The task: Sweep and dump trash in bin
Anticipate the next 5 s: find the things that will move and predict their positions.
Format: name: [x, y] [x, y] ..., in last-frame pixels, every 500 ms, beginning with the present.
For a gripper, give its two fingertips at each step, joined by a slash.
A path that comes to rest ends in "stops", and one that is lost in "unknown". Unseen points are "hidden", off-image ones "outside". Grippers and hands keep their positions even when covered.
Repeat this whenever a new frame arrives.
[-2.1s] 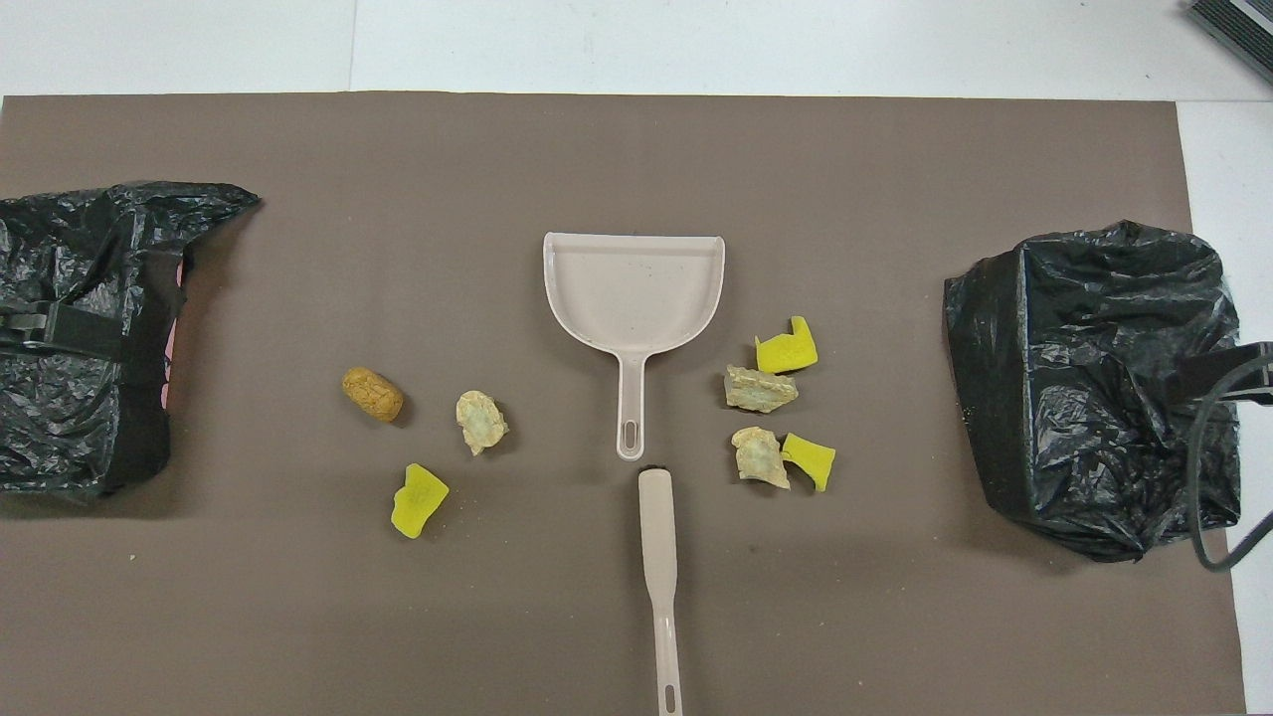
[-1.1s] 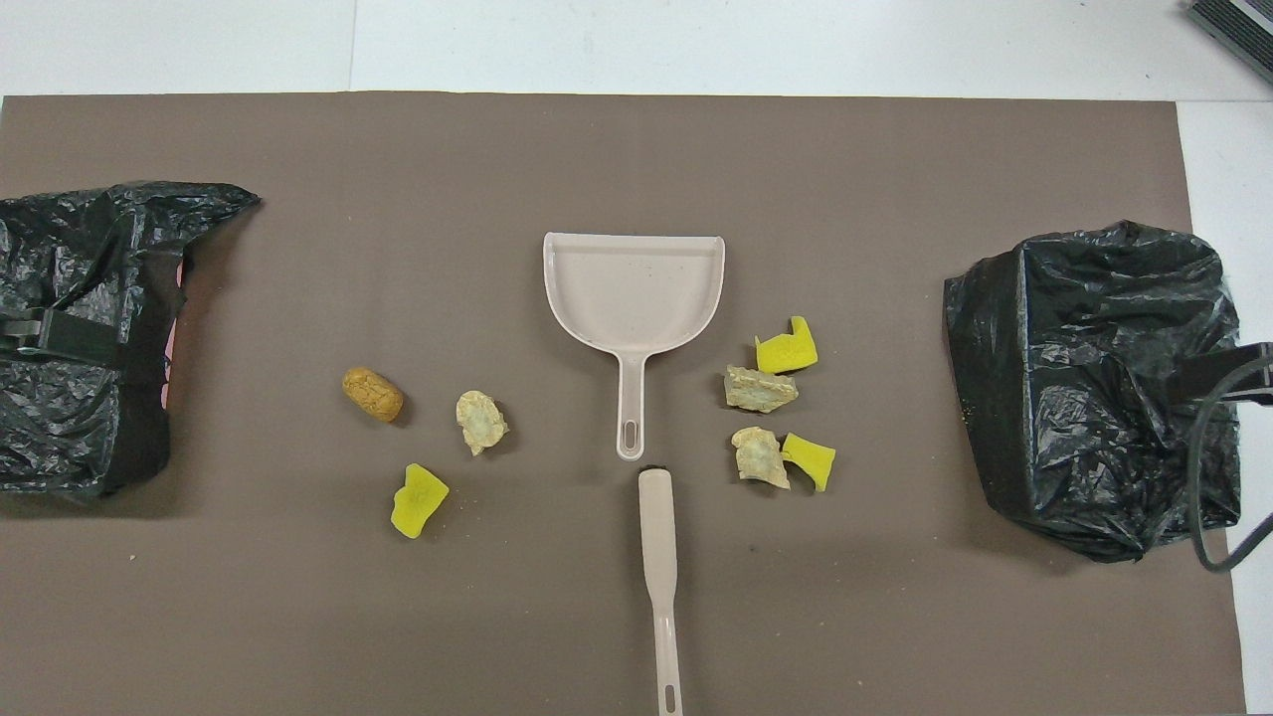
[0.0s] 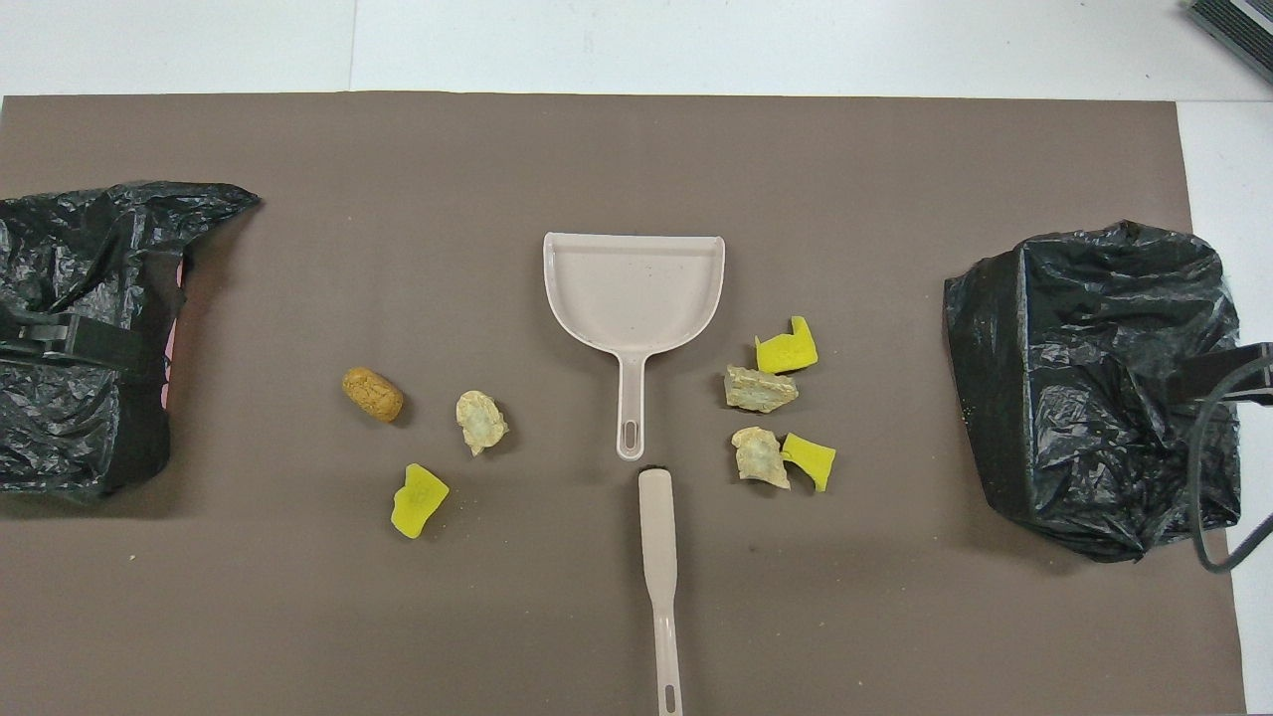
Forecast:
beige hand brush: [660, 587] [660, 587] [660, 587] [660, 587] [660, 587] [660, 587] [659, 585] [633, 574] [552, 544] [473, 542] [432, 543]
robot's left gripper: [137, 361]/[29, 356] [310, 387]/[211, 364] [464, 433]/[368, 417] [590, 506]/[500, 499] [676, 592]/[596, 588] [693, 639]/[616, 635] [678, 631]/[635, 630] [652, 608]/[631, 608] [572, 580]/[551, 585] [498, 549]/[481, 564] [453, 590]/[437, 605]
robot's right gripper: outside/[1175, 390] outside/[1176, 391] outside/[1176, 391] outside/[1175, 391] outside/[1175, 392] outside/[1178, 393] outside/[1180, 393] outside/[1181, 393] [1262, 398]/[1143, 393] [979, 343]/[884, 336] [796, 346]/[716, 335]

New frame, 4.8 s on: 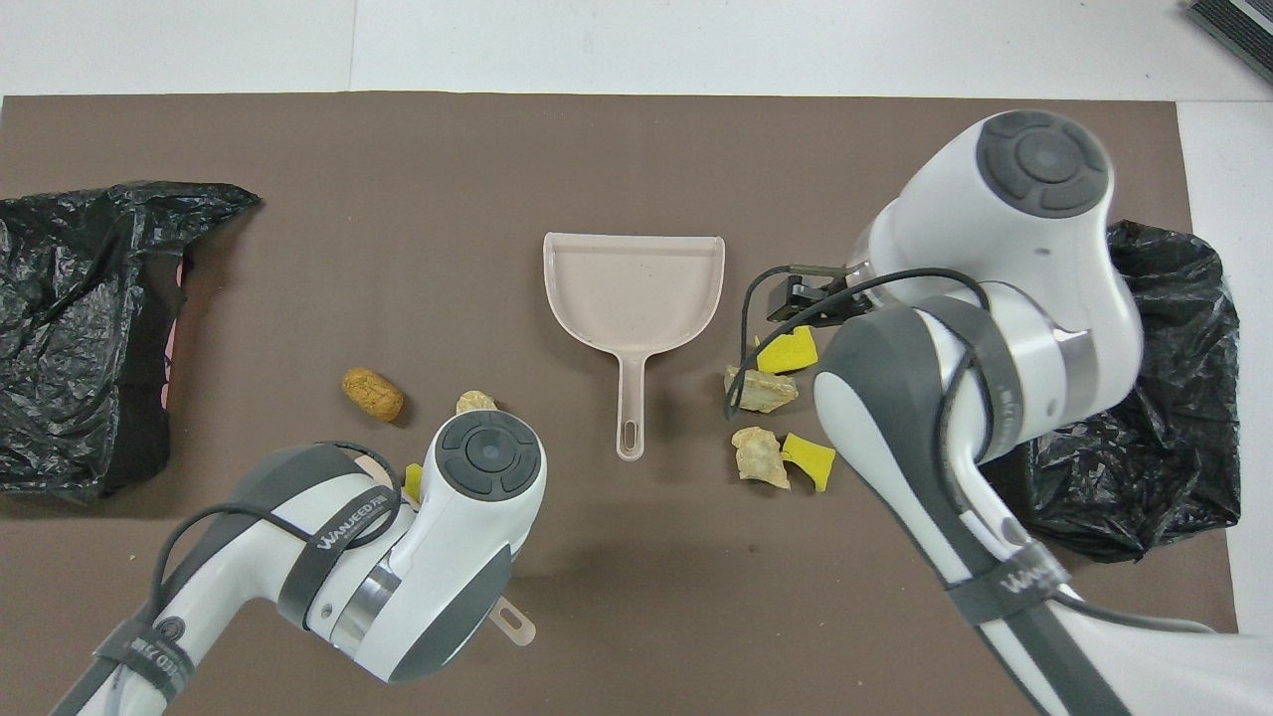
beige dustpan: [633, 310] [633, 310] [633, 310] [631, 309] [638, 306] [644, 336] [622, 393] [593, 429] [582, 438] stops
beige hand brush: [442, 559] [421, 526] [420, 491] [399, 463] [341, 433] [268, 402] [263, 393] [305, 395] [388, 428] [472, 480] [487, 485]
brown nugget: [372, 394] [376, 385] [385, 371] [379, 346] [368, 332] [366, 336] [366, 336] [384, 336] [449, 360] [553, 409] [613, 438]
croissant piece: [479, 422] [479, 422] [481, 420] [480, 421] [479, 422] [479, 422] [479, 422] [479, 422] [501, 433] [559, 463] [593, 480]
yellow sponge piece: [418, 499] hidden [436, 396] [422, 397] [385, 392] [350, 386] [350, 386] [377, 386] [447, 413] [522, 453] [552, 468]
robot's left gripper: [473, 567]/[457, 583] [455, 566]/[437, 579] [447, 510]/[427, 518] [423, 500]/[402, 507] [356, 462]/[334, 469] [280, 435]/[258, 440] [252, 424]/[231, 426] [304, 425]/[285, 425] [386, 459]/[367, 454] [491, 522]/[471, 519] [494, 519]/[473, 519]
robot's right gripper: [870, 336]/[786, 325] [736, 365]/[658, 357] [686, 391]/[613, 391] [662, 404]/[621, 407] [676, 389]/[653, 398] [751, 380]/[740, 402] [730, 419]/[724, 443] [705, 445]/[699, 469] [696, 453]/[691, 477] stops

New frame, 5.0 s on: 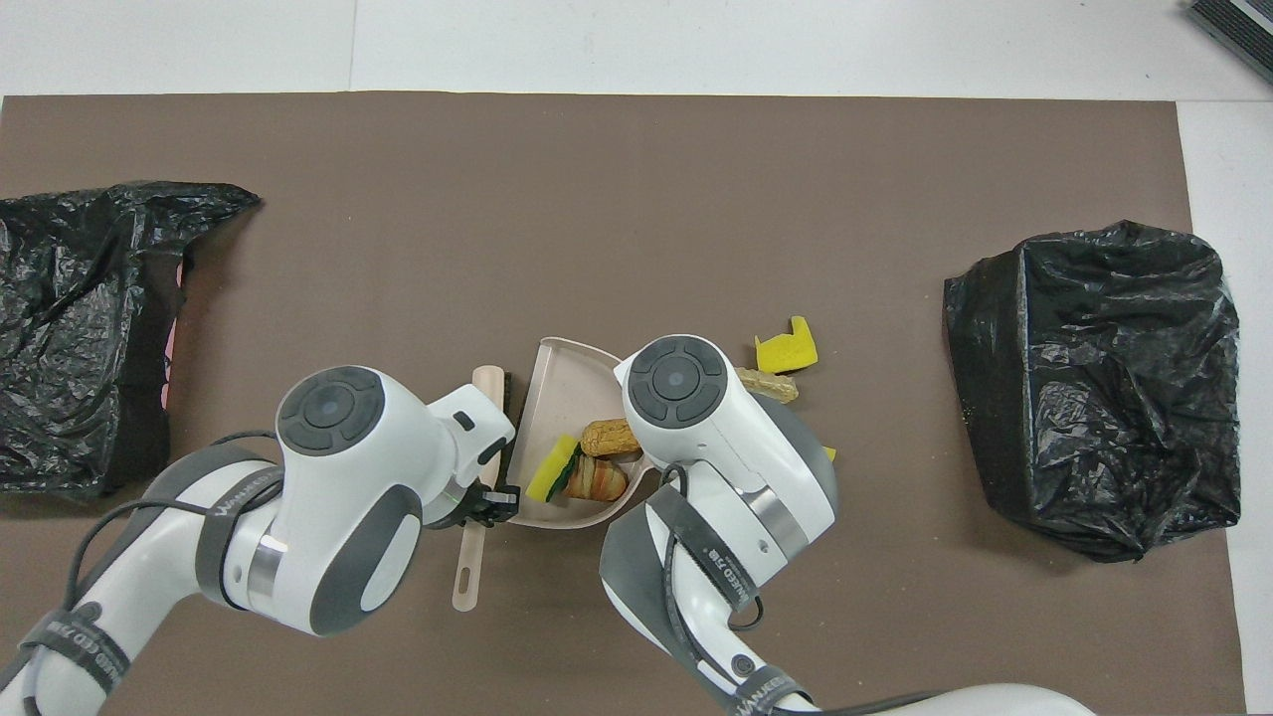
beige dustpan: [583, 438] [692, 375] [886, 344] [1152, 375] [1200, 424] [1205, 425] [1214, 417] [1212, 417] [1160, 419] [938, 341] [745, 271]
beige hand brush: [481, 481] [444, 460] [464, 472] [547, 538] [559, 583] stops
brown nugget: [613, 438] [722, 383] [912, 357] [1182, 390] [1236, 425] [1193, 420] [1073, 398] [1056, 378] [1054, 372] hidden [1054, 372]
croissant piece: [593, 479] [692, 428] [872, 405] [1139, 440] [1203, 473] [1189, 472] [1136, 459] [1096, 454] hidden hidden [1088, 418]
yellow sponge piece: [551, 467] [645, 408] [823, 380] [1089, 419] [1145, 471] [1133, 478] [1088, 478] [1066, 479] hidden hidden [1086, 473]
robot's left gripper: [486, 514]/[466, 514] [425, 477]/[405, 479] [470, 497]/[450, 499] [565, 572]/[544, 575] [576, 614]/[554, 617] [575, 549]/[500, 566] [492, 445]/[415, 465] [362, 362]/[280, 378] [235, 340]/[145, 350] [162, 341]/[70, 349] [153, 335]/[57, 346]
robot's right gripper: [699, 453]/[693, 477] [783, 409]/[773, 434] [1016, 405]/[1001, 432] outside outside outside outside outside outside [1066, 441]/[1040, 465] [785, 397]/[756, 404]

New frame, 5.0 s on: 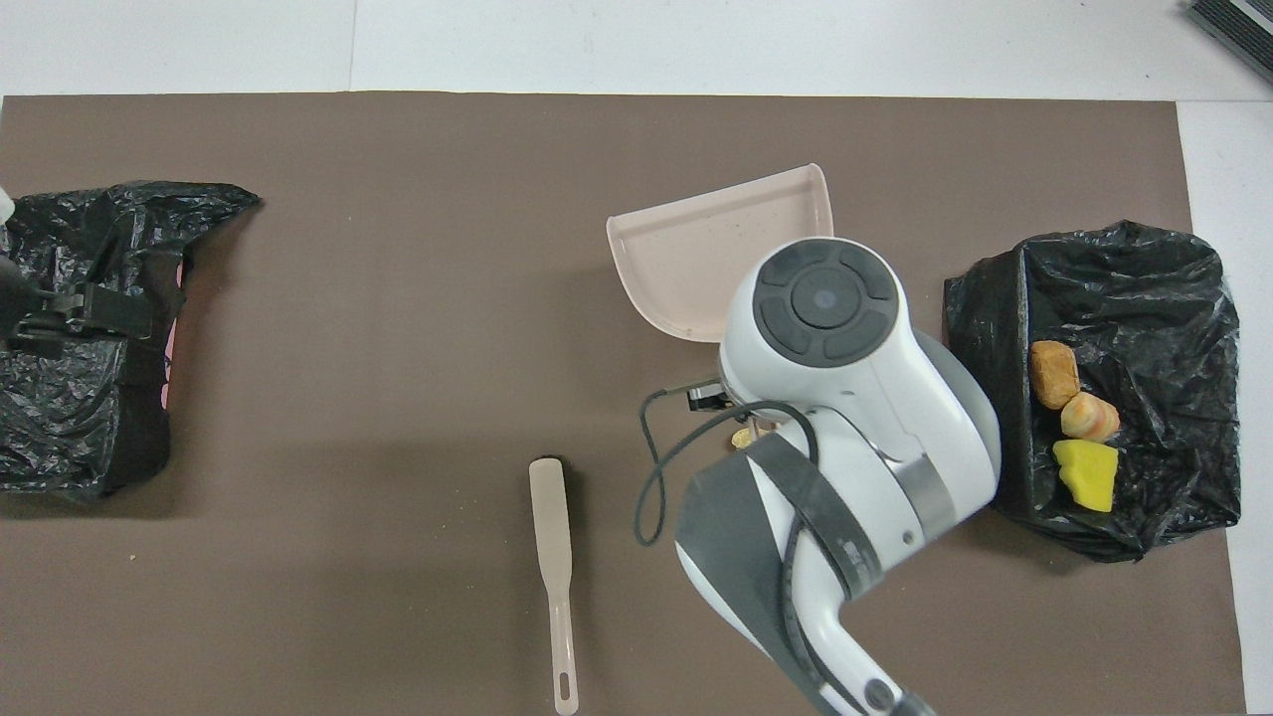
beige dustpan: [728, 264] [600, 231] [559, 255] [559, 260] [559, 261] [559, 261] [559, 261] [559, 261] [559, 261] [530, 232] [482, 210]
beige hand brush: [555, 581] [555, 581] [555, 581] [555, 581] [555, 581] [555, 581] [555, 581] [555, 581] [557, 583] [647, 561] [811, 509]
robot's left gripper: [151, 336]/[53, 346] [154, 339]/[50, 344] [155, 340]/[51, 344] [183, 338]/[81, 338] [315, 317]/[224, 307] [460, 308]/[380, 297] [558, 322]/[481, 317] [605, 351]/[531, 350] [594, 354]/[545, 354] [540, 325]/[515, 324] [439, 309]/[415, 299]
robot's right gripper: [764, 391]/[735, 397] [612, 344]/[587, 344] [573, 356]/[549, 357] [611, 353]/[534, 355] [666, 501]/[575, 512] [613, 626]/[531, 645] [603, 646]/[534, 661] [583, 632]/[541, 641] [574, 633]/[553, 637] [665, 618]/[643, 622] [828, 569]/[804, 572]

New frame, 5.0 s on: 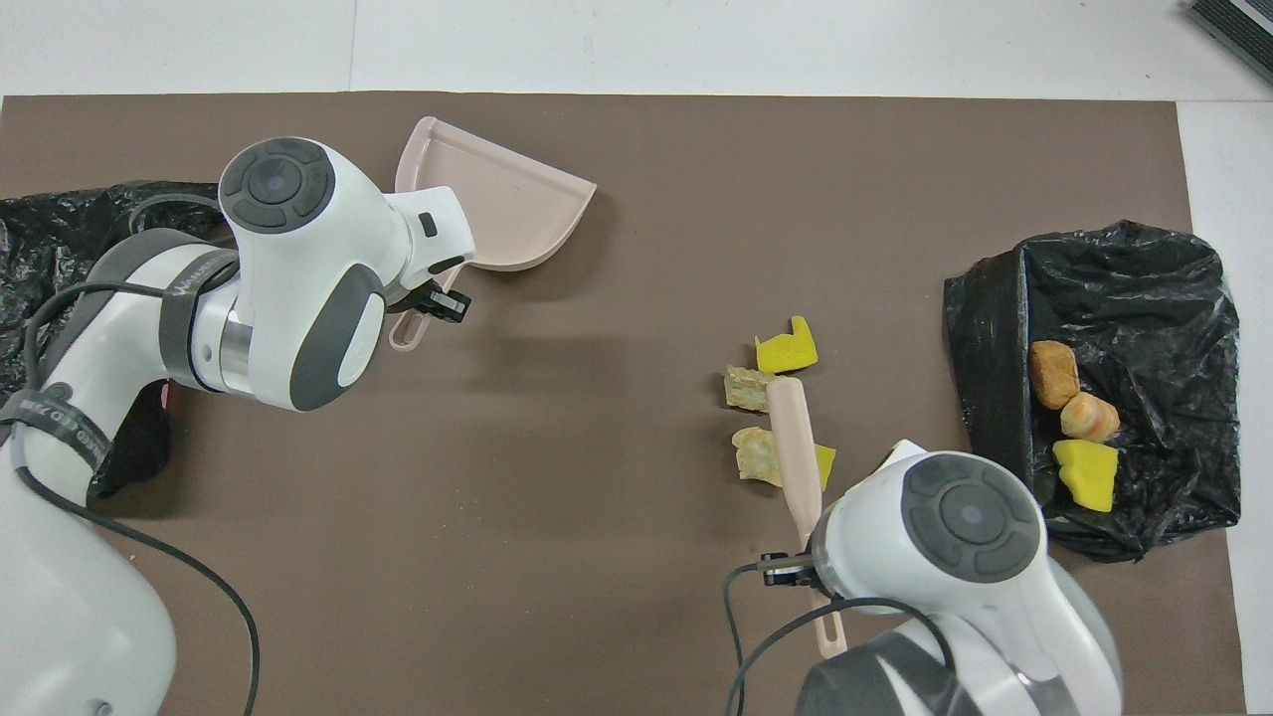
beige dustpan: [481, 207] [489, 269] [486, 346] [534, 381] [565, 413] [564, 411] [536, 433] [544, 474] [558, 484] [558, 476] [554, 474]
beige hand brush: [806, 511] [909, 461] [850, 465] [737, 474] [642, 480] [721, 449] [835, 414] [767, 444] [674, 492] [723, 522] [768, 559]
notched yellow sponge piece: [788, 348] [788, 348] [787, 348] [734, 325] [725, 329] [722, 330] [722, 330] [683, 339] [660, 350] stops
croissant piece: [760, 390] [760, 390] [759, 390] [689, 386] [602, 416] [561, 410] [527, 426] [533, 468] [540, 485] [534, 480] [528, 477]
croissant piece: [760, 455] [760, 455] [759, 456] [690, 475] hidden [680, 513] [680, 513] [680, 513] hidden hidden [674, 531]
small yellow sponge piece: [810, 459] [810, 459] [808, 460] [724, 477] hidden [668, 455] [668, 455] [668, 455] [613, 475] [583, 477] [581, 474]
robot's left gripper: [441, 307]/[418, 297] [394, 339]/[379, 321] [360, 366]/[359, 342] [416, 395]/[417, 370] [452, 440]/[452, 415] [450, 434]/[449, 409] [399, 425]/[402, 400] [410, 481]/[413, 455] [444, 526]/[441, 500] [433, 505]/[429, 479] [429, 503]/[428, 477]
robot's right gripper: [820, 574]/[796, 576] [927, 506]/[905, 510] [872, 507]/[851, 509] [743, 528]/[723, 529] [638, 547]/[618, 547] [718, 521]/[695, 521] [891, 453]/[870, 461] [799, 481]/[782, 490] [687, 555]/[669, 563] [723, 562]/[701, 565] [801, 634]/[780, 638]

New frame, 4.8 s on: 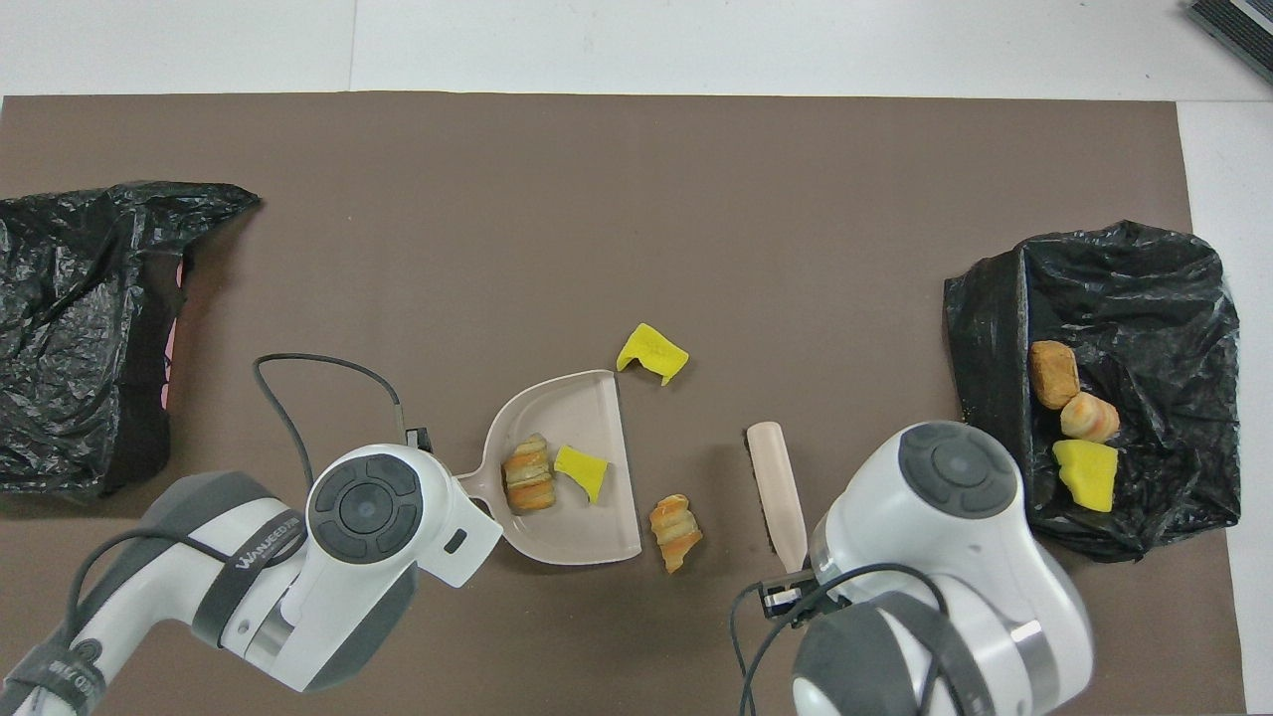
beige dustpan: [553, 471] [555, 479] [555, 477] [527, 435] [521, 418] [529, 418] [538, 420] [521, 368] [449, 295] [282, 299] [117, 302]
beige hand brush: [794, 551] [718, 575] [622, 546] [721, 464] [767, 362] [652, 436] [664, 445] [796, 487] [723, 587] [688, 583] [655, 579]
notched yellow sponge piece: [652, 352] [652, 352] [652, 352] [652, 352] [651, 353] [564, 384] [562, 388] [545, 338] [475, 265] [317, 269] [160, 272]
croissant piece: [527, 475] [529, 479] [527, 475] [503, 441] [497, 428] [504, 429] [516, 428] [496, 374] [421, 302] [262, 304] [105, 307]
croissant piece: [674, 531] [672, 531] [579, 517] [565, 467] [561, 450] [567, 454] [574, 458] [551, 411] [481, 344] [317, 353] [154, 362]
small yellow sponge piece: [581, 471] [583, 479] [569, 435] [531, 396] [521, 380] [512, 380] [525, 378] [507, 326] [435, 251] [276, 252] [118, 252]
robot's left gripper: [430, 503]/[427, 478] [430, 504]/[429, 478] [430, 503]/[428, 478] [415, 493]/[406, 469] [414, 485]/[403, 462] [418, 484]/[407, 460] [424, 471]/[417, 447] [398, 408]/[393, 383] [308, 330]/[305, 304] [160, 312]/[158, 285] outside
robot's right gripper: [816, 608]/[794, 612] [731, 631]/[711, 634] [631, 612]/[610, 613] [746, 522]/[724, 528] [797, 399]/[781, 412] [677, 479]/[661, 490] [691, 505]/[669, 511] [826, 551]/[800, 552] [745, 658]/[721, 661] [673, 637]/[651, 637] [667, 638]/[646, 639]

